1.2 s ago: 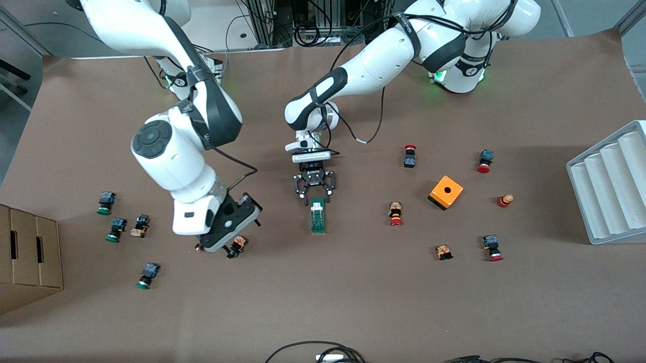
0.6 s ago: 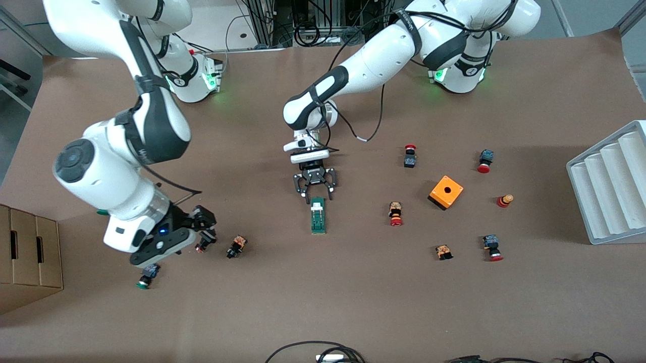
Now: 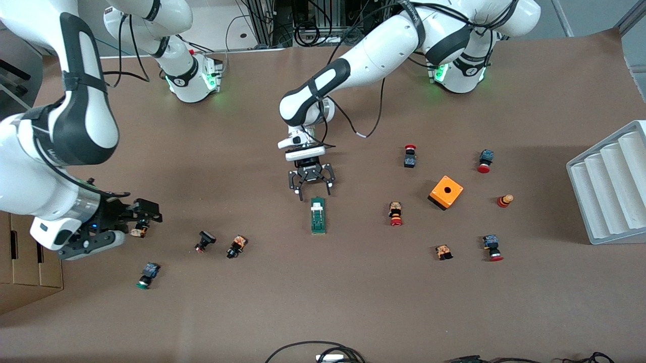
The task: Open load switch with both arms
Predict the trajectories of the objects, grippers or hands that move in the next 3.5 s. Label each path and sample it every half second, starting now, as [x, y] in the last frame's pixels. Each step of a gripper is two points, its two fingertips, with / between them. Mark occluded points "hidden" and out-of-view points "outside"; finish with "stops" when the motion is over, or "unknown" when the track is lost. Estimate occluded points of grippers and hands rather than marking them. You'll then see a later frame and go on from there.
robot's left gripper: [303, 201]/[328, 195] [298, 195]/[324, 189] [298, 195]/[326, 189] [308, 197]/[338, 193] [326, 202]/[360, 202] [344, 204]/[380, 208] [373, 194]/[410, 201] [393, 182]/[432, 190]
robot's right gripper: [128, 230]/[160, 220] [92, 222]/[128, 213] [71, 211]/[111, 202] [66, 210]/[107, 201] [67, 207]/[107, 198] [66, 206]/[106, 197] stops

